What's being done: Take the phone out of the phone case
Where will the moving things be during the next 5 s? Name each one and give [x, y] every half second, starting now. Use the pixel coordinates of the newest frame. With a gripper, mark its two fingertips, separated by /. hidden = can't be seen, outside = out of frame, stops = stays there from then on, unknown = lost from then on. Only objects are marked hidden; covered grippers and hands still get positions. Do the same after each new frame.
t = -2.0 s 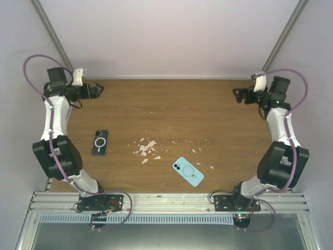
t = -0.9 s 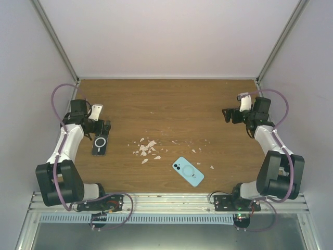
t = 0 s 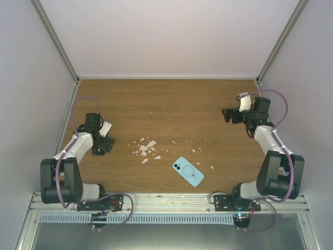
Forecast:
black phone in clear case: [100, 143] [100, 143] [99, 142] [99, 141] [113, 136] [134, 126] [159, 119] [169, 120] [173, 120] [177, 119] [184, 116]
robot's left gripper: [93, 139]/[110, 146] [90, 144]/[107, 149] [90, 144]/[106, 147] [92, 141]/[106, 144] [105, 137]/[117, 141] [126, 123]/[137, 131] [151, 117]/[160, 128] [163, 116]/[171, 129] [167, 118]/[175, 130] [169, 113]/[178, 129] [178, 108]/[184, 128]
robot's right gripper: [222, 111]/[239, 108] [223, 111]/[240, 108] [223, 110]/[240, 107] [222, 110]/[238, 107] [218, 107]/[233, 106] [211, 96]/[223, 98] [194, 102]/[202, 106] [183, 110]/[188, 112] [183, 114]/[185, 115] [185, 113]/[186, 114] [196, 111]/[197, 112]

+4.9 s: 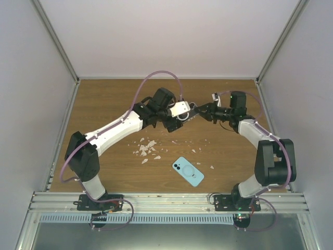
black phone in clear case: [184, 115] [188, 119] [187, 121] [185, 121] [187, 115] [182, 97] [172, 81] [167, 73] [167, 71] [168, 74] [171, 79]
robot's left gripper: [174, 106]/[182, 124] [186, 120]/[186, 140] [185, 119]/[185, 129] [186, 123]/[186, 125] [185, 114]/[185, 116] [180, 93]/[181, 95] [168, 84]/[169, 85] [164, 71]/[165, 71] [163, 72]/[164, 72] [164, 76]/[165, 75] [167, 80]/[168, 80]
robot's right gripper: [195, 110]/[195, 111] [199, 115]/[199, 117] [199, 119]/[199, 121] [199, 120]/[199, 122] [207, 96]/[207, 111] [213, 84]/[216, 92] [214, 74]/[218, 77] [196, 67]/[199, 67] [184, 66]/[185, 70] [179, 69]/[179, 71] [177, 71]/[177, 73]

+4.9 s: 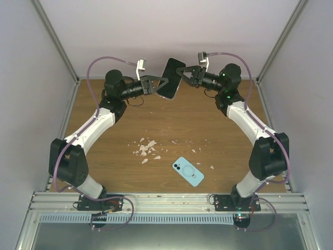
black phone in clear case: [171, 79] [172, 81] [185, 84] [190, 87] [189, 88] [189, 88] [190, 88] [190, 88] [189, 90] [186, 93] [183, 95]
robot's left gripper: [167, 80]/[168, 80] [168, 83]/[168, 83] [167, 86]/[169, 88] [171, 96]/[173, 100] [175, 99]/[176, 102] [174, 100]/[175, 103] [173, 101]/[174, 103] [172, 100]/[173, 102] [167, 101]/[169, 102] [163, 96]/[164, 100] [170, 101]/[170, 104]
robot's right gripper: [177, 71]/[177, 72] [178, 75]/[178, 75] [194, 77]/[194, 77] [196, 81]/[196, 81] [195, 82]/[195, 82] [195, 82]/[195, 82] [195, 82]/[195, 82] [197, 82]/[196, 82] [195, 84]/[194, 84] [191, 87]/[191, 87] [186, 89]/[186, 89]

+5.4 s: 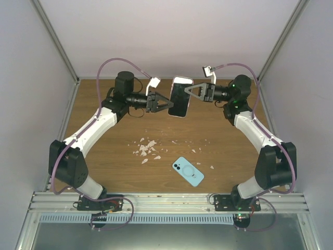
black phone in clear case: [181, 97] [181, 93] [182, 89] [182, 88] [183, 87] [185, 85] [185, 85] stops
robot's left gripper: [172, 103]/[173, 105] [174, 100]/[174, 100] [175, 96]/[175, 96] [175, 95]/[176, 95] [175, 95]/[176, 96] [173, 101]/[173, 103] [172, 102]/[173, 104] [172, 102]/[173, 103] [173, 102]/[173, 103] [173, 102]/[173, 103] [164, 109]/[165, 109]

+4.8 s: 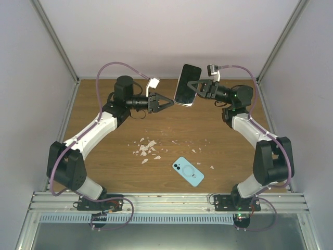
black phone in clear case: [187, 85] [186, 89] [188, 88] [188, 88] [188, 88] [188, 88] [187, 87] [186, 88] [183, 90] [180, 92] [180, 94]
robot's left gripper: [172, 102]/[173, 103] [164, 108]/[167, 108] [165, 100]/[166, 105] [170, 101]/[171, 105] [172, 102]/[174, 106] [171, 101]/[173, 105] [170, 101]/[173, 104] [172, 95]/[174, 98] [174, 94]/[175, 96] [174, 99]/[174, 100] [173, 101]/[174, 102]
robot's right gripper: [187, 84]/[187, 84] [186, 88]/[185, 88] [188, 86]/[188, 86] [188, 86]/[187, 86] [187, 87]/[187, 86] [188, 87]/[187, 87] [187, 88]/[186, 88] [183, 88]/[182, 88] [180, 89]/[180, 89] [179, 91]/[179, 91] [185, 88]/[184, 88]

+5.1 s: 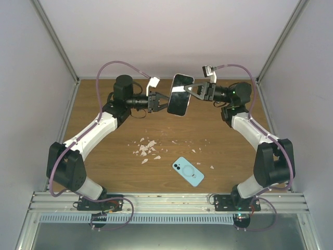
black phone in clear case: [181, 95] [180, 94] [179, 93] [175, 94] [170, 95] [163, 98] [157, 104] [154, 108] [154, 112] stops
robot's left gripper: [173, 102]/[174, 102] [172, 100]/[173, 102] [173, 98]/[174, 100] [174, 100]/[174, 100] [170, 103]/[170, 103] [160, 103]/[161, 103] [155, 111]/[155, 110] [154, 113]/[154, 112] [154, 116]/[154, 115] stops
robot's right gripper: [185, 88]/[184, 88] [183, 88]/[183, 88] [182, 87]/[182, 87] [181, 88]/[180, 88] [182, 80]/[183, 81] [185, 77]/[194, 71] [170, 94]/[181, 81] [159, 113]/[164, 102] [155, 115]/[159, 105] [155, 118]/[158, 108] [155, 116]/[158, 108]

